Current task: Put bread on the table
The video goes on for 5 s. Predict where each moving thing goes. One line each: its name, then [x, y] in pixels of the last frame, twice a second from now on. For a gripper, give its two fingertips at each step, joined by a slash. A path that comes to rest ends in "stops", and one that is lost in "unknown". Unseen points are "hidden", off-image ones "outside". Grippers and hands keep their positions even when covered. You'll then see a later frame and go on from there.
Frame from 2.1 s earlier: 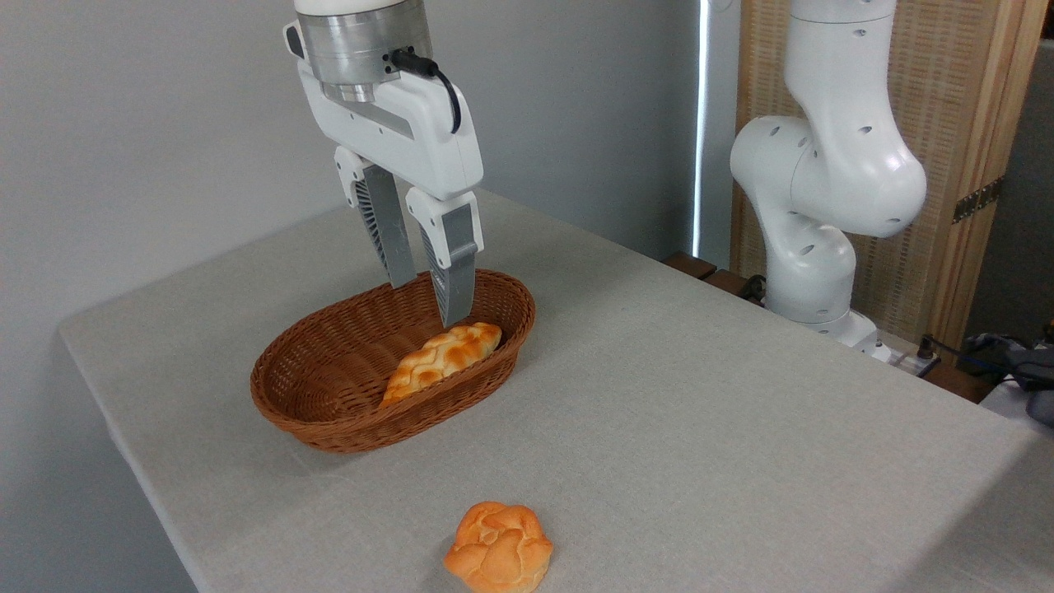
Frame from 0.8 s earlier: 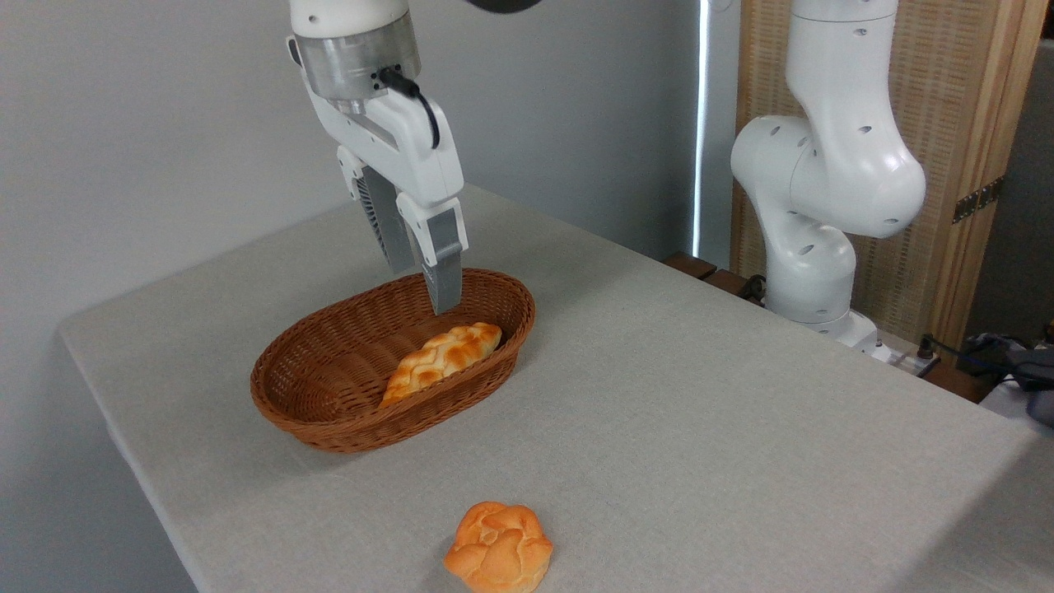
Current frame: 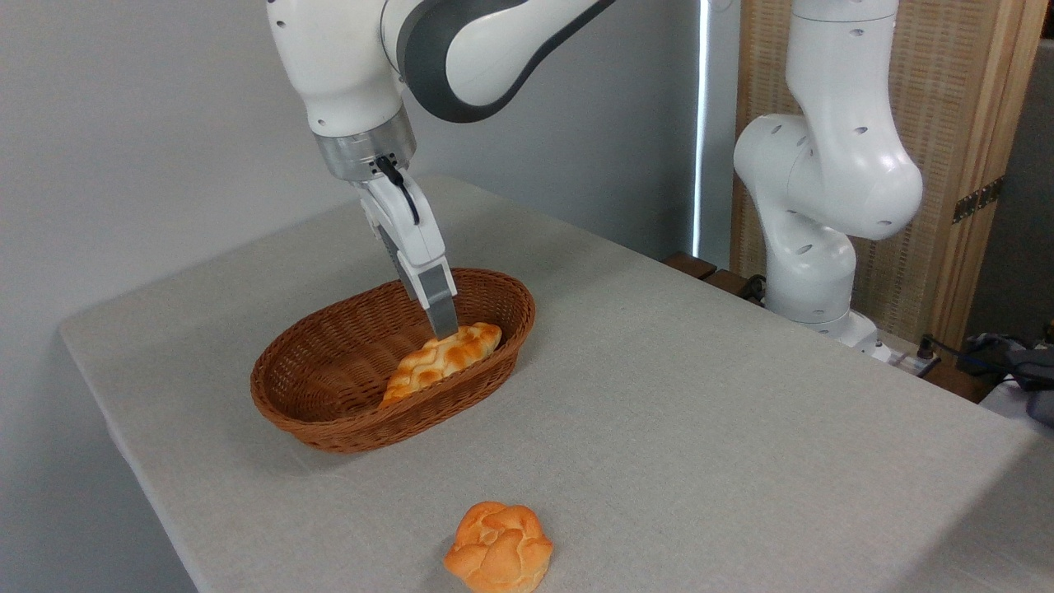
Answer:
long braided bread loaf: [441, 364] [441, 364] [441, 364] [441, 364] [441, 364] [441, 364] [441, 364] [439, 362] [438, 360] [434, 355] [422, 336]
robot gripper: [446, 336]/[418, 298] [446, 348]/[420, 309] [445, 360]/[422, 320] [445, 372]/[423, 331] [451, 377]/[428, 336] [448, 377]/[428, 336] [448, 377]/[428, 336] [444, 374]/[433, 350] [443, 371]/[433, 351] [439, 363]/[429, 343] [430, 341]/[418, 323]

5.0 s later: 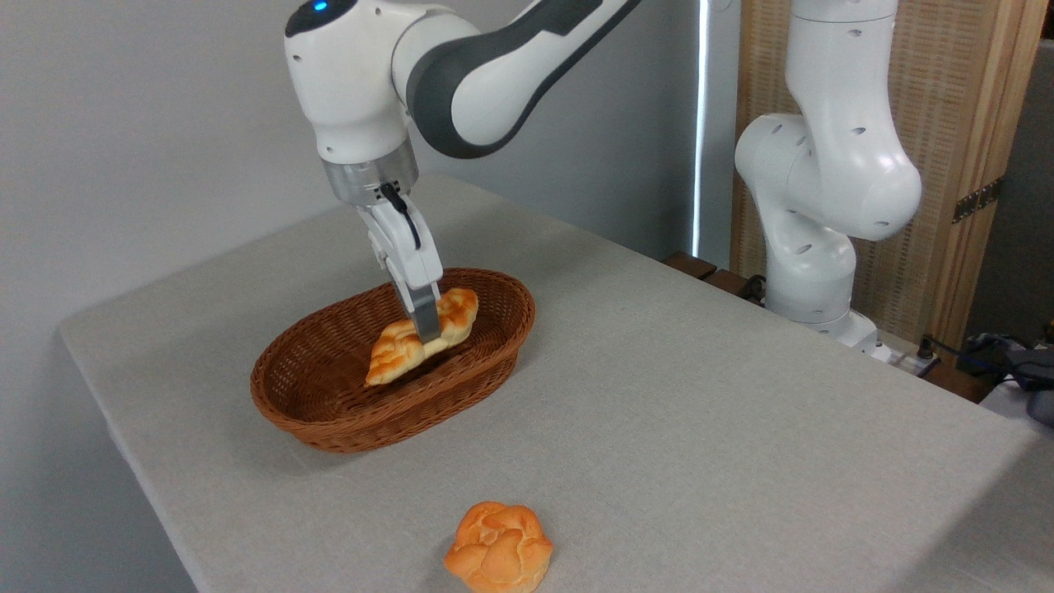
long braided bread loaf: [422, 336] [435, 305] [472, 314] [537, 331] [586, 355] [596, 378] [608, 406] [619, 439] [624, 453] stops
robot gripper: [430, 341]/[418, 323] [443, 306]/[430, 292] [475, 320]/[473, 298] [537, 341]/[542, 313] [588, 366]/[586, 338] [600, 390]/[596, 362] [610, 408]/[604, 376] [614, 414]/[605, 372] [569, 343]/[537, 299] [490, 297]/[438, 260] [447, 307]/[390, 271]

